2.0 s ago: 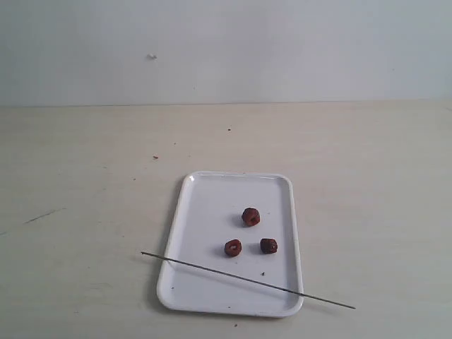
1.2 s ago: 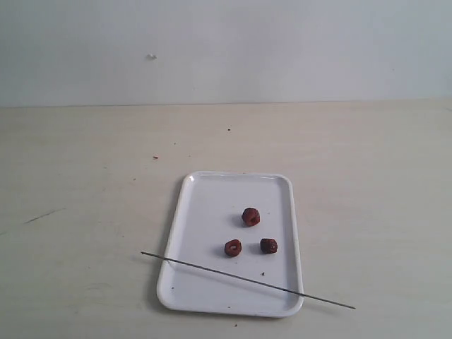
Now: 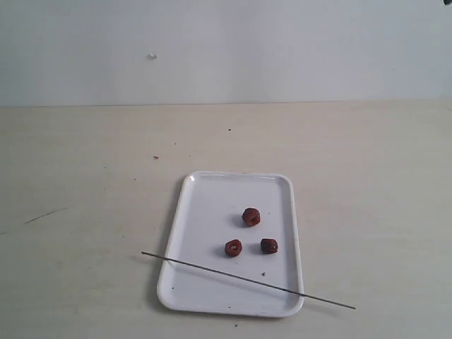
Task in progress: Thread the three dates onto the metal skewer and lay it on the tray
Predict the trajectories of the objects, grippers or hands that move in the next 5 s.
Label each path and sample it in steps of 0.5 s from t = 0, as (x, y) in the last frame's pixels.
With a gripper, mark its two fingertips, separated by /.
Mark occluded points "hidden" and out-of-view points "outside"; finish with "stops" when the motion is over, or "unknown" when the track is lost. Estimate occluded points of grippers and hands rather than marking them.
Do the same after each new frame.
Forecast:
thin metal skewer: (248, 280) (248, 280) (248, 280) (248, 280) (248, 280) (248, 280) (248, 280) (249, 281) (250, 282) (263, 265) (338, 237)
right gripper: outside (371, 137)/(367, 129) (334, 213)/(332, 199) (297, 289)/(297, 268) (304, 304)/(301, 283) (323, 305)/(316, 284) (301, 305)/(297, 287) (288, 305)/(286, 290) (286, 298)/(285, 290) (301, 282)/(301, 275) (373, 280)/(377, 272)

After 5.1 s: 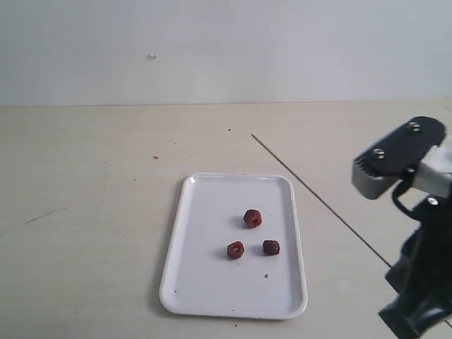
thin metal skewer: (353, 232) (397, 252) (398, 254) (392, 246) (390, 248) (390, 249) (401, 249) (418, 249) (420, 249) stops
left gripper: outside outside outside outside (109, 138)/(114, 133) (160, 201)/(166, 193) (202, 246)/(208, 236) (215, 251)/(221, 240) (223, 257)/(230, 243) (229, 263)/(235, 245) (230, 267)/(237, 246)
right gripper: (388, 280)/(393, 271) outside (436, 311)/(444, 302) (436, 311)/(444, 302) (436, 313)/(443, 303) (435, 314)/(443, 305) outside outside outside outside outside

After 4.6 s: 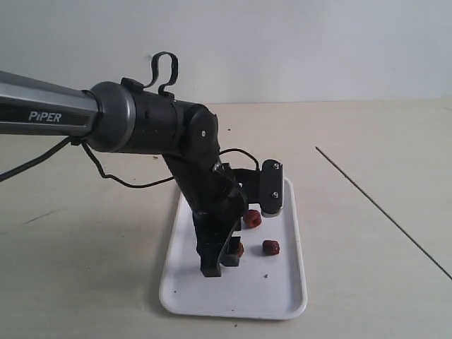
thin metal skewer: (421, 249) (422, 250) (423, 251) (424, 251) (433, 246) (435, 247) (388, 253) (373, 253) (372, 250) (368, 244) (364, 245)
dark red date: (235, 250) hidden hidden (235, 250) hidden hidden hidden hidden hidden hidden (239, 144)
left gripper: (230, 265)/(236, 245) (231, 268)/(237, 247) (232, 271)/(238, 248) (232, 269)/(237, 250) (239, 257)/(243, 244) (232, 214)/(237, 205) (230, 160)/(240, 150) (230, 135)/(241, 122) (234, 124)/(246, 108) (238, 132)/(250, 115) (234, 155)/(246, 138)
right gripper: outside outside outside outside outside outside (434, 317)/(439, 307) (430, 313)/(436, 303) (427, 309)/(433, 299) (422, 303)/(427, 293) (418, 304)/(424, 295)

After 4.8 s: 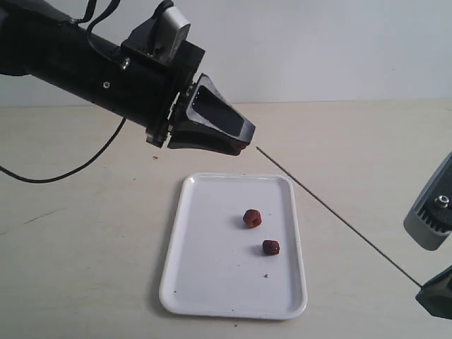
thin metal skewer: (364, 238) (364, 256) (364, 275) (345, 262) (352, 283) (348, 287) (332, 264) (329, 245) (330, 226) (325, 218) (328, 227)
dark red date: (239, 144) hidden hidden hidden (160, 191) (160, 192) hidden hidden hidden hidden hidden
left gripper: (238, 153)/(251, 136) (227, 158)/(240, 142) (216, 162)/(229, 148) (218, 167)/(228, 157) (156, 206)/(164, 192) (155, 208)/(162, 192) (207, 142)/(217, 130) (219, 127)/(229, 113) (221, 124)/(231, 108) stops
right gripper: (417, 297)/(422, 287) (420, 315)/(426, 306) (424, 332)/(429, 325) (403, 325)/(409, 314) (415, 338)/(420, 335) (412, 338)/(417, 338) (385, 328)/(391, 318) (378, 308)/(385, 298) (376, 287)/(383, 277) (371, 279)/(376, 269) (374, 286)/(381, 276)

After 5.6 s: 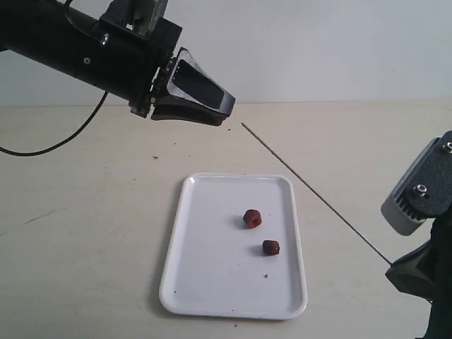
thin metal skewer: (341, 217) (334, 211) (333, 211) (342, 212) (379, 216) (419, 258) (418, 260) (417, 239) (421, 212) (418, 214) (414, 209)
dark red date: hidden hidden hidden hidden hidden (292, 124) (308, 82) (315, 64) (304, 78) (290, 93) (291, 89)
left gripper: (220, 124)/(232, 107) (220, 125)/(231, 107) (220, 124)/(231, 106) (220, 123)/(232, 105) (222, 123)/(234, 104) (292, 137)/(307, 114) (311, 100)/(324, 68) (319, 84)/(331, 49) (307, 97)/(319, 64) (292, 110)/(304, 81) (294, 106)/(305, 76)
right gripper: (386, 275)/(392, 266) (380, 270)/(386, 261) (379, 270)/(385, 260) (390, 272)/(396, 262) (433, 282)/(439, 271) outside outside outside outside outside outside

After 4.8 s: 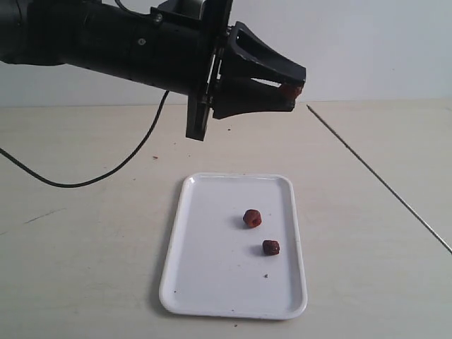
thin metal skewer: (415, 215) (413, 199) (406, 200) (386, 202) (370, 198) (356, 193) (346, 189) (350, 187) (375, 180) (439, 182) (451, 192)
dark red date: (291, 90) (291, 88) (289, 88) (287, 92) (288, 100) (289, 109) (290, 118) (295, 124) (330, 122) (417, 156) (439, 172)
left gripper: (294, 107)/(305, 77) (294, 105)/(305, 76) (293, 105)/(304, 75) (290, 109)/(301, 79) (290, 116)/(302, 87) (290, 125)/(304, 96) (291, 135)/(310, 102) (288, 145)/(323, 93) (270, 143)/(301, 98) (216, 177)/(239, 163) (235, 192)/(259, 182)
right gripper: outside outside outside (422, 266)/(428, 255) (399, 249)/(406, 239) (372, 229)/(379, 219) (350, 212)/(357, 203) (354, 210)/(361, 200) (367, 203)/(375, 194) outside outside

